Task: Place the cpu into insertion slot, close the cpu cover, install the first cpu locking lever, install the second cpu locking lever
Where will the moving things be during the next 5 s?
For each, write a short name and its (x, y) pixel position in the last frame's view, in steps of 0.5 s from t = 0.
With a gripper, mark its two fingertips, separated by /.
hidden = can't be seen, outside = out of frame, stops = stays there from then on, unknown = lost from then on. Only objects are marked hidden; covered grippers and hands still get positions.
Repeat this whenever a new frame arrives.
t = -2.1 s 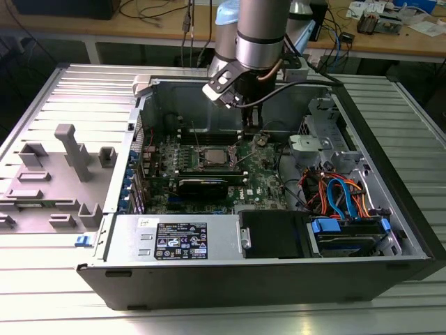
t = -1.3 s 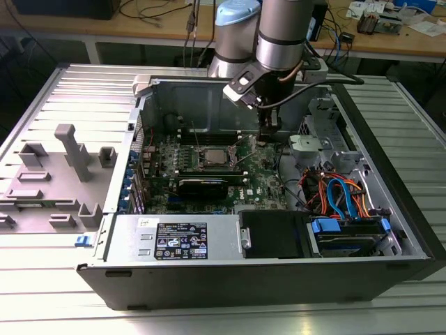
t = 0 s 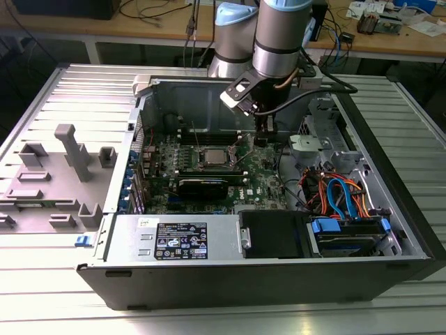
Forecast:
metal CPU socket cover: (242, 149) (242, 148) (241, 148) (241, 147) (240, 147) (238, 147) (237, 146) (236, 146) (235, 146) (233, 146) (229, 148)
metal CPU locking lever: (244, 158) (243, 157) (243, 157) (242, 157) (241, 156) (240, 156) (239, 155) (238, 154) stops
gripper: (259, 144)/(259, 144) (256, 144)/(256, 143) (255, 144)/(255, 143) (255, 144)/(255, 143) (254, 144)/(254, 143) (252, 144)/(252, 143) (250, 144)/(250, 143) (248, 144)/(248, 143) (246, 144)/(246, 143) stops

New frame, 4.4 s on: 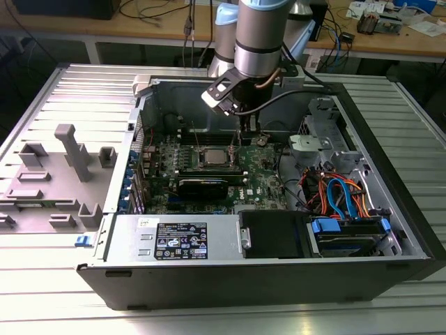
metal CPU socket cover: (234, 145) (230, 148) (226, 150) (222, 152) (218, 155) stops
metal CPU locking lever: (236, 154) (235, 153) (234, 153) (232, 153) (231, 152) (230, 152) (230, 152) (229, 152) (227, 152) stops
gripper: (245, 144)/(245, 144) (243, 144)/(243, 144) (241, 144)/(241, 144) (238, 144)/(238, 144) (236, 144)/(236, 144) (235, 144)/(235, 144) (235, 144)/(235, 144) (234, 144)/(234, 144) (229, 145)/(229, 145) (223, 147)/(223, 147) (222, 147)/(222, 147)

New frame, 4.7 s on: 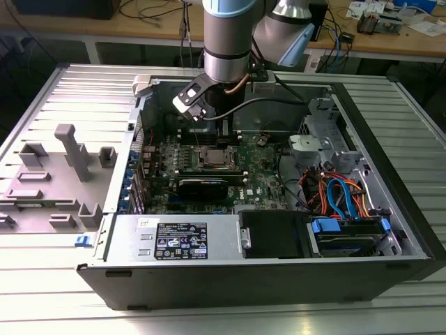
metal CPU locking lever: (224, 153) (224, 153) (223, 154) (223, 154) (222, 154) (219, 156) (217, 157) (216, 159) stops
gripper: (222, 147)/(222, 147) (222, 147)/(222, 147) (222, 147)/(222, 147) (221, 147)/(221, 147) (218, 147)/(218, 147) (211, 148)/(211, 148) (208, 150)/(208, 149) (206, 151)/(206, 151) (206, 154)/(206, 153) stops

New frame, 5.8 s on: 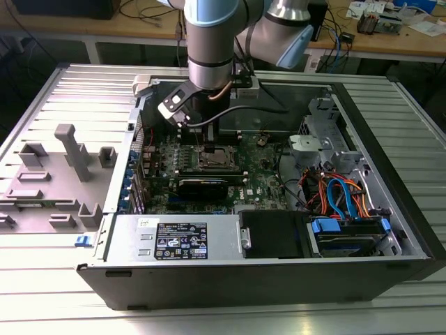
gripper: (207, 151)/(207, 151) (214, 152)/(214, 151) (215, 152)/(215, 151) (215, 152)/(215, 151) (215, 152)/(215, 151) (215, 148)/(215, 148) (216, 141)/(216, 141) (216, 136)/(216, 136) stops

